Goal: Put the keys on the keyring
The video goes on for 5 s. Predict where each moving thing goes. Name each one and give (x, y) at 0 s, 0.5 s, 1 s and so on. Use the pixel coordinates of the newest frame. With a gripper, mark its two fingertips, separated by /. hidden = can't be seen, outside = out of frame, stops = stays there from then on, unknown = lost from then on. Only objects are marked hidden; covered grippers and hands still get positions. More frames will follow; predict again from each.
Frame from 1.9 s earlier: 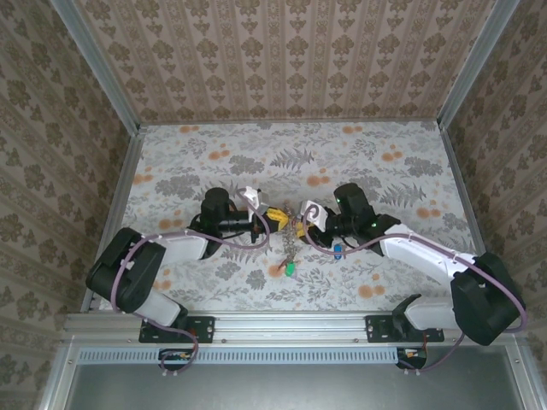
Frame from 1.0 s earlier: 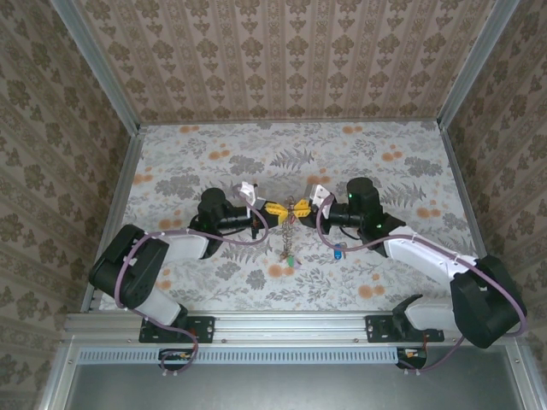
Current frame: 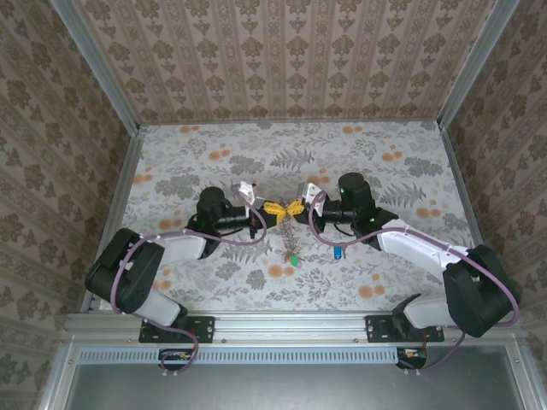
metal keyring with many rings and tags: (289, 231) (289, 241) (288, 242) (289, 244) (290, 245) (298, 244) (298, 243) (295, 241) stops
key with red tag: (288, 218) (294, 225) stops
robot's left gripper: (284, 212)/(285, 213) (282, 215)/(283, 221) (285, 217)/(286, 226) (287, 215)/(289, 224) (289, 219)/(290, 226) stops
robot's right gripper: (288, 210)/(289, 210) (292, 217)/(292, 217) (292, 216)/(292, 216) (292, 221)/(292, 221) (292, 222)/(292, 221) (292, 222)/(292, 220) (293, 226)/(293, 220) (293, 222)/(293, 217) stops

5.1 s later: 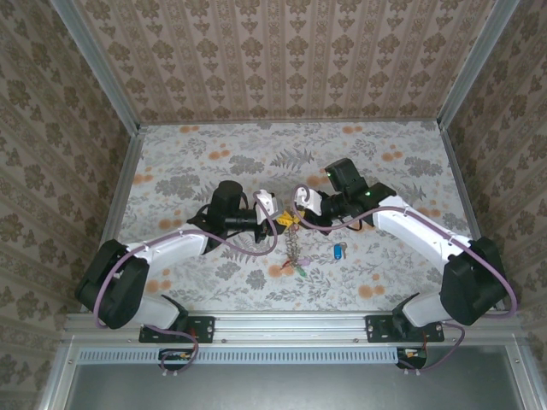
robot's right gripper: (295, 221)/(295, 221) (295, 221)/(295, 220) (295, 221)/(295, 220) (294, 219)/(294, 219) (294, 219)/(294, 219) (299, 223)/(301, 216) (335, 226)/(343, 225) (335, 244)/(343, 244) (336, 237)/(345, 237) (335, 243)/(344, 244) (332, 241)/(341, 243)

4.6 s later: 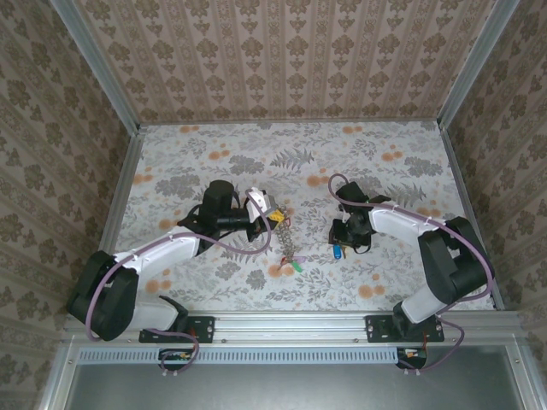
key with blue tag: (339, 251) (339, 251) (339, 251) (336, 250) (335, 249) (335, 248) (338, 245) (341, 236) (343, 234) (345, 232) (346, 228)
robot's right gripper: (334, 242)/(343, 244) (333, 240)/(342, 241) (333, 245)/(342, 247) (326, 239)/(334, 241) (328, 241)/(337, 240) (329, 243)/(335, 241) (335, 238)/(335, 238) (344, 226)/(345, 226) (348, 225)/(355, 226) (345, 227)/(353, 227) (349, 226)/(350, 226)

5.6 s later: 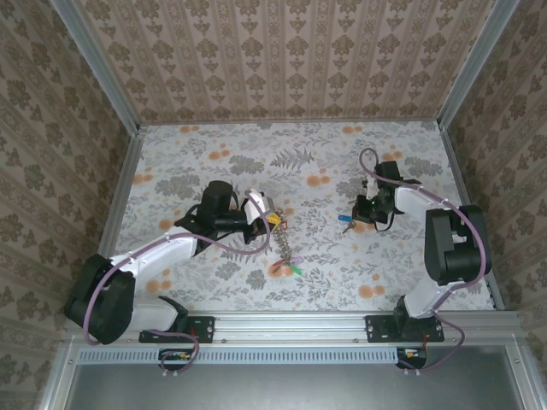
key with blue tag: (347, 222) (348, 221) (348, 220) (348, 219) (343, 216) (334, 215) (327, 236) stops
robot's right gripper: (353, 218)/(354, 218) (353, 222)/(356, 222) (352, 221)/(355, 222) (349, 219)/(352, 220) (351, 218)/(352, 218) (336, 210)/(336, 210) (330, 233)/(331, 233) (328, 232)/(334, 232) (322, 236)/(330, 234) (328, 235)/(332, 234) (328, 234)/(331, 234)

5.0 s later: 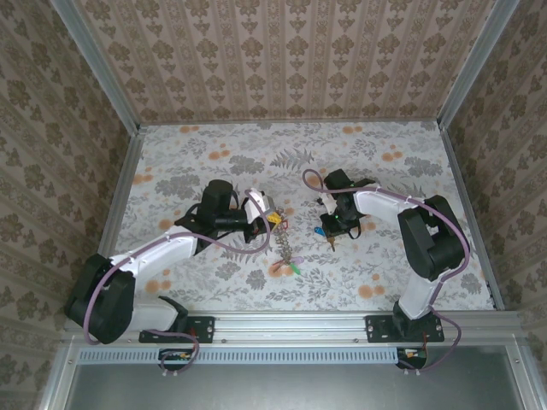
key with blue tag: (325, 236) (325, 236) (325, 236) (325, 236) (325, 236) (325, 236) (325, 236) (321, 234) (313, 231) (304, 228) (297, 225)
robot's right gripper: (328, 234)/(331, 234) (328, 234)/(330, 234) (328, 234)/(330, 234) (327, 235)/(330, 234) (327, 234)/(329, 234) (329, 233)/(330, 233) (327, 233)/(330, 233) (328, 234)/(329, 233) (327, 223)/(327, 223) (313, 213)/(314, 213) (295, 217)/(295, 216)

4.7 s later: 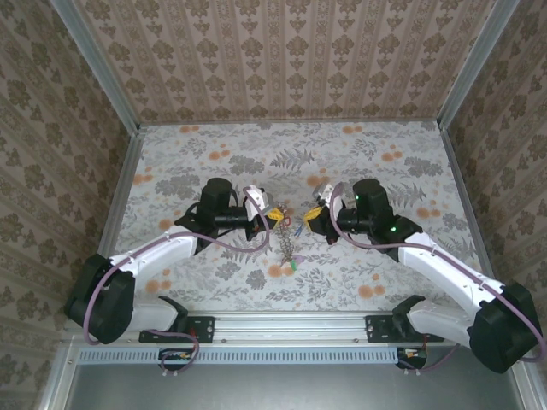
key with blue tag: (301, 226) (294, 224) (287, 221) (286, 219) (288, 219) (291, 216) (299, 218) (295, 223) (291, 228) stops
key with red tag: (286, 220) (286, 220) (286, 221) (286, 221) (287, 220) (287, 220) (286, 221) (287, 225) (287, 229) stops
robot's right gripper: (304, 219)/(304, 218) (288, 214)/(288, 213) (283, 215)/(283, 214) (284, 211)/(284, 210) (289, 211)/(289, 211) (292, 212)/(294, 209) (297, 214)/(300, 208) (291, 224)/(292, 217) (289, 224)/(290, 221) stops

